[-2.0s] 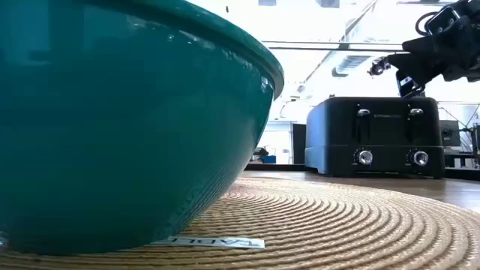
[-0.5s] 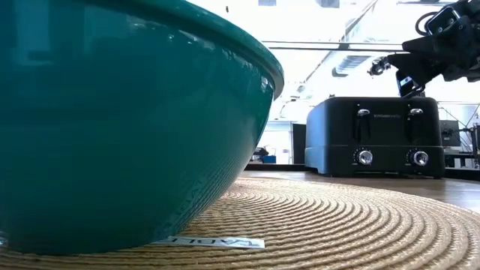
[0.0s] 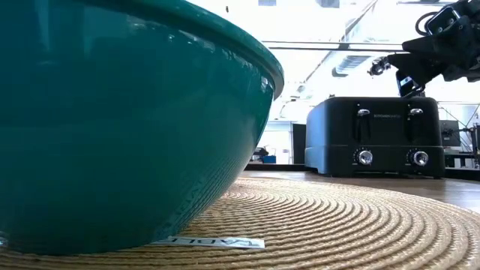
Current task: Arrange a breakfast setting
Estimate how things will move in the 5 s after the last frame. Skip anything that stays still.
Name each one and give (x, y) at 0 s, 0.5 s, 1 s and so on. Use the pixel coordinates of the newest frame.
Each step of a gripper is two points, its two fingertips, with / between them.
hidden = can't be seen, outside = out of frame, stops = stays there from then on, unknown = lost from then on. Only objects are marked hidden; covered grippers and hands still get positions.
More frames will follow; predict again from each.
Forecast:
robot's left gripper: (121, 47)/(83, 20) (122, 45)/(84, 18) (124, 49)/(93, 22) (125, 51)/(97, 24) (124, 50)/(93, 20) (129, 61)/(118, 36) (121, 70)/(129, 49) (120, 76)/(129, 52) (113, 83)/(127, 61) (112, 52)/(124, 28) (97, 18)/outside

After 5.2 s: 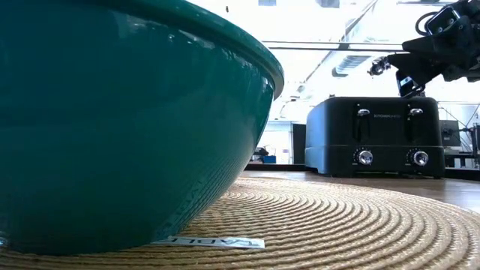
robot's left gripper: (96, 6)/outside outside outside outside (166, 15)/(188, 9) (148, 31)/(171, 33) (137, 62)/(160, 64) (128, 91)/(151, 94) (118, 107)/(141, 112) (112, 120)/(136, 125) (109, 127)/(136, 132)

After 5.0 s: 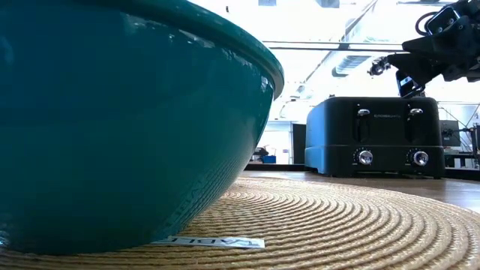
robot's left gripper: (109, 127)/(136, 132) (107, 136)/(134, 142) (109, 138)/(135, 144) (106, 139)/(133, 145) (107, 141)/(135, 146) (108, 141)/(135, 146) (104, 142)/(128, 147) (106, 152)/(130, 157) (108, 149)/(132, 154) (111, 150)/(133, 153) (115, 135)/(137, 138)

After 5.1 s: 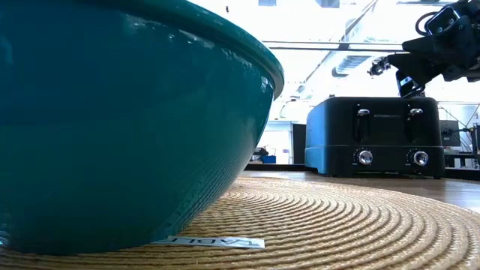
robot's left gripper: (116, 133)/(137, 135) (118, 132)/(137, 135) (119, 133)/(138, 134) (127, 130)/(146, 132) (124, 136)/(143, 139) (123, 142)/(142, 145) (123, 142)/(142, 145) (122, 143)/(137, 146) (117, 132)/(132, 135) (116, 103)/(131, 102) (120, 83)/(133, 79)

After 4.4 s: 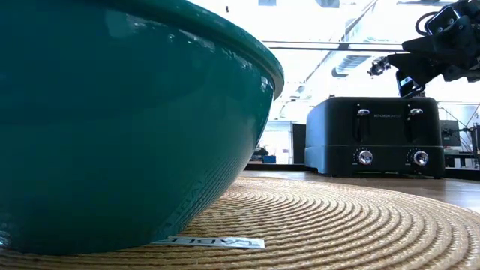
robot's left gripper: (116, 109)/(130, 110) (120, 84)/(133, 79) (116, 86)/(131, 84) (108, 100)/(127, 100) (99, 111)/(123, 112) (88, 118)/(119, 120) (81, 121)/(112, 122) (80, 123)/(113, 123) (76, 127)/(114, 128) (71, 130)/(111, 132) (71, 144)/(110, 144)

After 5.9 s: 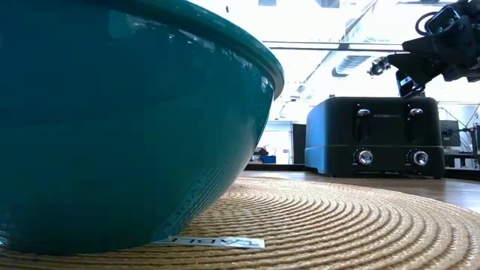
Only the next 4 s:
robot's left gripper: (81, 143)/(107, 143) (83, 143)/(109, 142) (95, 124)/(120, 120) (129, 97)/(147, 86) (150, 81)/(164, 63) (149, 93)/(162, 72) (145, 116)/(161, 96) (133, 137)/(155, 120) (127, 142)/(154, 123)

